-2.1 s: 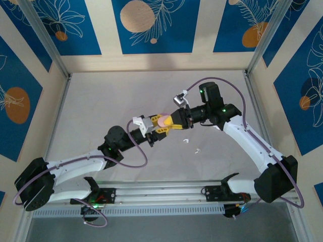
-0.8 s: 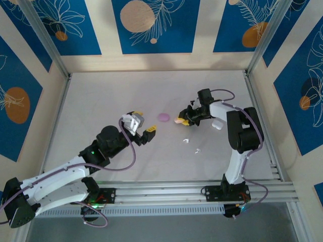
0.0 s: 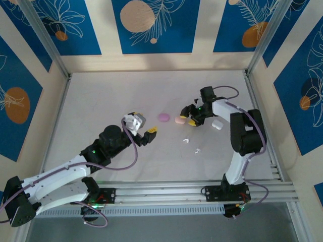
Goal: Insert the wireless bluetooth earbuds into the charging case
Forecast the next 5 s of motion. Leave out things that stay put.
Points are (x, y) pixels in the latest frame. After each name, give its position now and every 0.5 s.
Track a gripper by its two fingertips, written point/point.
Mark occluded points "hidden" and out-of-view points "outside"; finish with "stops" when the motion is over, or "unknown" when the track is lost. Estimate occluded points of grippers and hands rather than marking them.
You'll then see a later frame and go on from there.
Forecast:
white charging case: (218, 125) (218, 125) (215, 125) (210, 127) (209, 127) (208, 127) (184, 107) (172, 119) stops
robot's left gripper: (142, 115)/(155, 126) (144, 115)/(157, 126) (145, 115)/(158, 126) (146, 115)/(158, 126) (146, 115)/(158, 126) (145, 115)/(158, 126) (140, 108)/(151, 113) (155, 112)/(161, 117) (164, 115)/(169, 120) (169, 117)/(173, 120) (171, 118)/(173, 120)
robot's right gripper: (181, 117)/(188, 122) (215, 112)/(223, 119) (213, 118)/(220, 124) (204, 125)/(214, 129) (205, 125)/(215, 128) (204, 125)/(212, 127) (180, 112)/(186, 108) (170, 125)/(174, 117) stops

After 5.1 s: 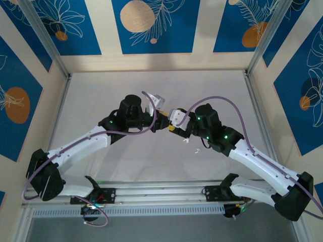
robot's left gripper: (171, 118)/(173, 120) (164, 118)/(166, 120) (165, 113)/(166, 116) (166, 115)/(167, 118) (167, 115)/(168, 118) (167, 115)/(168, 121) (168, 116)/(170, 123) stops
robot's right gripper: (169, 125)/(173, 114) (181, 119)/(186, 110) (175, 119)/(176, 113) (172, 118)/(172, 111) (171, 117)/(171, 112) (171, 116)/(170, 113) (170, 117)/(169, 114) (170, 118)/(169, 114) (169, 113)/(169, 107) (170, 118)/(169, 109) (169, 116)/(170, 108)

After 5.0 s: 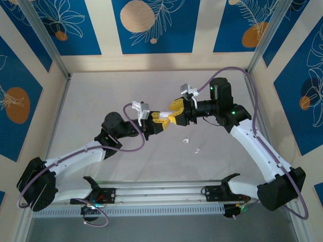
white charging case: (166, 117) (166, 117) (166, 116) (163, 116) (160, 115) (157, 115) stops
robot's left gripper: (168, 118)/(169, 121) (168, 118)/(169, 120) (169, 120)/(169, 122) (164, 120)/(165, 123) (161, 119)/(162, 122) (158, 118)/(159, 121) stops
robot's right gripper: (169, 116)/(170, 108) (169, 115)/(170, 108) (169, 110)/(171, 103) (182, 102)/(187, 97) (195, 130)/(201, 134) (191, 134)/(197, 137) (185, 135)/(192, 137) (196, 140)/(204, 144) (195, 149)/(202, 152) (189, 145)/(195, 146) (196, 150)/(203, 151)

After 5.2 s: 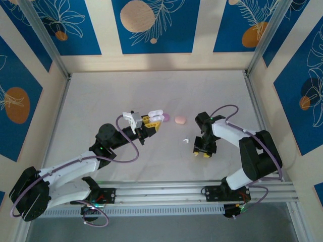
white earbud: (197, 153) (197, 154) (198, 154) (189, 147) (189, 147) (189, 147) (189, 147) (189, 147) (190, 147) (193, 152) (193, 152)
robot's right gripper: (197, 153)/(204, 155) (204, 152)/(210, 155) (198, 152)/(204, 154) (201, 152)/(206, 154) (192, 142)/(198, 145) (183, 140)/(188, 141) (185, 137)/(193, 139) (181, 147)/(188, 150) (186, 145)/(192, 148) (188, 146)/(195, 148) (187, 143)/(195, 145)

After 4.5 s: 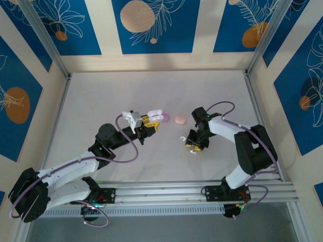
white charging case: (155, 115) (155, 115) (155, 115) (155, 115) (155, 115) (156, 116) (158, 116) (167, 117) (170, 117) (168, 115) (167, 114)
robot's left gripper: (157, 119)/(159, 122) (157, 119)/(159, 122) (157, 119)/(159, 122) (157, 119)/(159, 122) (157, 119)/(159, 122) (157, 119)/(159, 122) (158, 119)/(160, 121) (170, 121)/(172, 123) (172, 117)/(174, 120) (171, 116)/(173, 119) (170, 115)/(172, 117)
robot's right gripper: (189, 146)/(195, 148) (187, 143)/(195, 145) (185, 148)/(193, 149) (187, 152)/(195, 153) (187, 152)/(194, 152) (189, 152)/(193, 152) (188, 141)/(192, 142) (183, 108)/(187, 109) (172, 109)/(176, 110) (167, 111)/(171, 111) (165, 111)/(168, 112)

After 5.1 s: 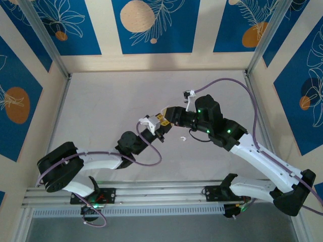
white charging case: (167, 113) (167, 113) (167, 113) (163, 113) (150, 112) stops
white earbud: hidden hidden hidden (161, 116) (149, 115) stops
white earbud: (183, 138) (183, 138) (183, 138) (183, 138) (183, 138) (182, 138) (180, 139) (177, 140) (178, 141) (182, 144) (184, 144)
robot's left gripper: (170, 115)/(172, 117) (169, 114)/(172, 116) (169, 114)/(172, 117) (165, 115)/(167, 117) (153, 113)/(155, 116) stops
robot's right gripper: (164, 112)/(168, 113) (164, 112)/(168, 113) (164, 112)/(171, 113) (176, 104)/(184, 105) (186, 132)/(193, 135) (181, 136)/(187, 136) (175, 141)/(180, 141) (173, 138)/(182, 139) (175, 141)/(181, 141) (183, 140)/(187, 140) (183, 140)/(190, 141)

